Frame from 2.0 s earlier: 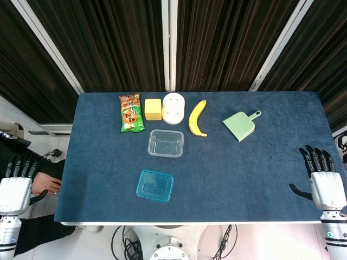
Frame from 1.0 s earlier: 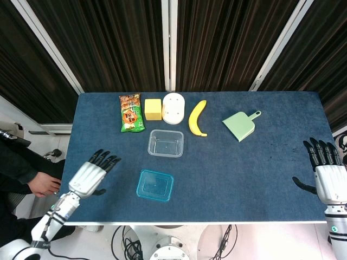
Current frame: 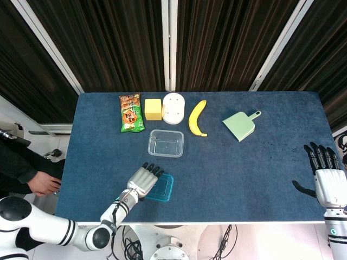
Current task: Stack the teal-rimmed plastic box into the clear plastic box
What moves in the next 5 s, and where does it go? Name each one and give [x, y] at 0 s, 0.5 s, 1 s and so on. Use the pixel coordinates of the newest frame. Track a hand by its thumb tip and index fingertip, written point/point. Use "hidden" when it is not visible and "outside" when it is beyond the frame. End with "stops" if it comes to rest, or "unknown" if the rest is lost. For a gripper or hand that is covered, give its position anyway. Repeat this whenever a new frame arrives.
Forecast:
teal-rimmed plastic box: [155, 185] [155, 185] [154, 183] [150, 176] [149, 156] [163, 141] stops
left robot hand: [144, 199]/[164, 171] [146, 197]/[163, 171] [144, 195]/[161, 168] [139, 191]/[154, 160] [139, 172]/[152, 139] [153, 155]/[166, 126] [157, 155]/[170, 128] [158, 155]/[170, 128] [158, 155]/[169, 129] [159, 155]/[170, 128] [162, 155]/[173, 129]
human hand on the right: [59, 180]/[62, 183] [59, 180]/[62, 183] [59, 179]/[62, 183] [59, 179]/[62, 183] [59, 179]/[62, 182] [57, 166]/[63, 171] [55, 152]/[61, 156] [57, 150]/[60, 157] [57, 150]/[60, 158] [55, 153]/[58, 160] [47, 164]/[48, 169]

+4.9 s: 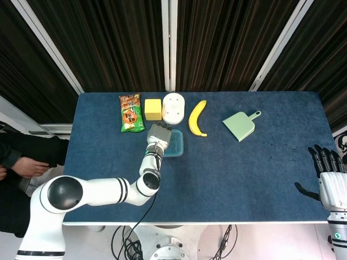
left robot hand: [162, 154]/[172, 128] [164, 158]/[175, 135] [166, 161]/[178, 139] [168, 162]/[179, 140] [162, 168]/[178, 140] [145, 176]/[161, 148] [144, 176]/[160, 147] [146, 173]/[161, 146] [148, 164]/[161, 137] stops
right robot hand: [295, 183]/[309, 147] [294, 183]/[307, 148] [293, 184]/[307, 148] [294, 184]/[307, 148] [292, 183]/[305, 147] [289, 182]/[300, 146] [288, 183]/[299, 147] [290, 182]/[302, 147] stops
human hand on the right: [48, 164]/[49, 168] [40, 165]/[40, 170] [35, 165]/[34, 173] [28, 175]/[25, 184] [20, 172]/[17, 179] [21, 172]/[18, 177] [21, 172]/[18, 178] [21, 172]/[18, 178] stops
human hand on the left: [4, 166]/[6, 170] [5, 168]/[8, 172] [15, 171]/[18, 176] [34, 172]/[35, 179] [34, 172]/[31, 177] stops

